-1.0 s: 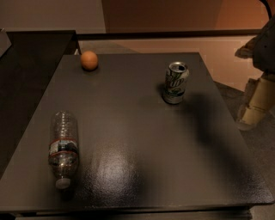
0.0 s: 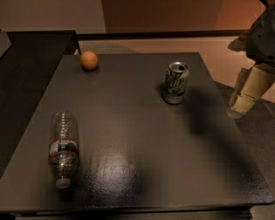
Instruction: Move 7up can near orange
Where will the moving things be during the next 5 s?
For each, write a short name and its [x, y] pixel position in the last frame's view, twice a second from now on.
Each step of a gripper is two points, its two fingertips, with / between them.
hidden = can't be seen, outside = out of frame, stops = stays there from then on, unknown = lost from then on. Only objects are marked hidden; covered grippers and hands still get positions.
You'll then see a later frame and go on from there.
green and silver 7up can: [175, 83] [175, 83] [175, 83] [175, 83] [175, 83] [175, 83] [175, 83] [171, 80] [162, 71] [150, 63] [137, 56]
robot gripper: [233, 114]/[229, 47] [217, 105]/[217, 45] [201, 97]/[205, 44] [192, 96]/[197, 47] [183, 95]/[189, 51] [177, 93]/[183, 59] [171, 90]/[177, 67] [166, 85]/[170, 68] [157, 76]/[161, 60] [144, 67]/[149, 52] [131, 59]/[135, 46]

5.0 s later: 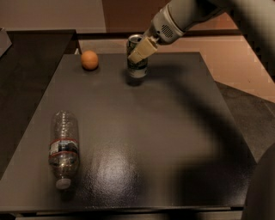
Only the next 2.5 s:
green and silver 7up can: [137, 56] [125, 55] [115, 55] [110, 55] [108, 56] [107, 57]
robot gripper: [131, 59]/[135, 46] [118, 58]/[123, 45] [108, 58]/[113, 45] [103, 58]/[108, 45] [101, 58]/[106, 46] [100, 59]/[105, 47]

